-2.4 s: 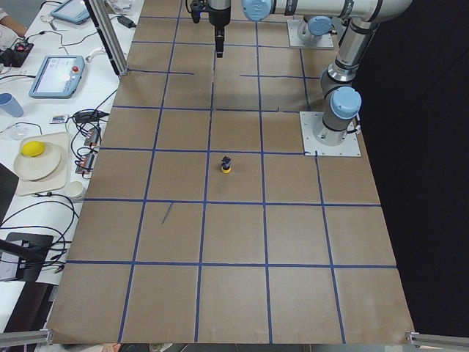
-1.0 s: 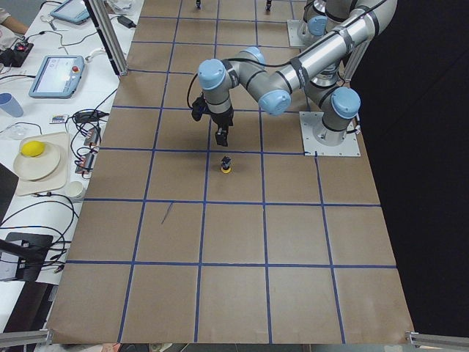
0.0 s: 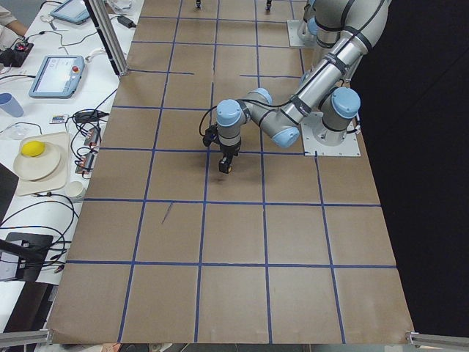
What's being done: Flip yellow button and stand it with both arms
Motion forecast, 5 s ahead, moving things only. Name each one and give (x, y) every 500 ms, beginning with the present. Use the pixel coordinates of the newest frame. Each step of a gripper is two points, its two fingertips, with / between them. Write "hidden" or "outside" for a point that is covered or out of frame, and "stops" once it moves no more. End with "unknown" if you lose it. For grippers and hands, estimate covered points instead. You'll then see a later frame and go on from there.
robot's left gripper: (228, 172)/(236, 156) (227, 172)/(234, 156) (228, 170)/(232, 158) (227, 168)/(230, 160) (223, 149)/(226, 142) (217, 102)/(220, 93) (216, 43)/(217, 32) (217, 5)/outside outside outside outside

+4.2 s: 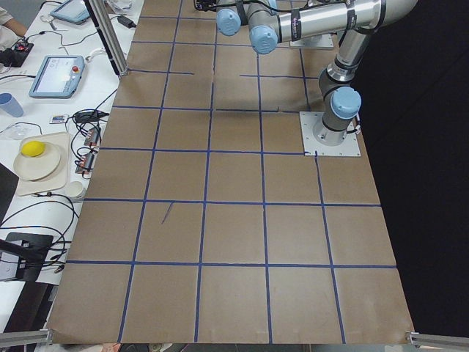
robot's left gripper: outside outside outside outside outside outside outside outside outside (225, 2)/outside (217, 48)/(217, 29)

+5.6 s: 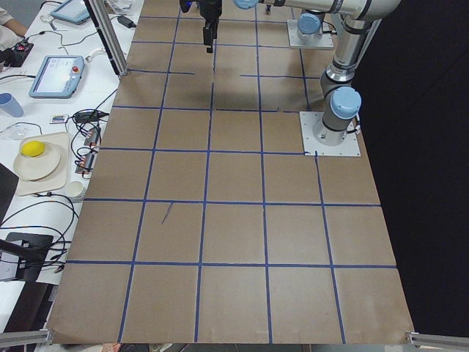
robot's right gripper: outside outside outside outside outside (232, 2)/(226, 1) (234, 4)/(228, 3) (234, 4)/(228, 3) (236, 3)/(226, 2) outside outside

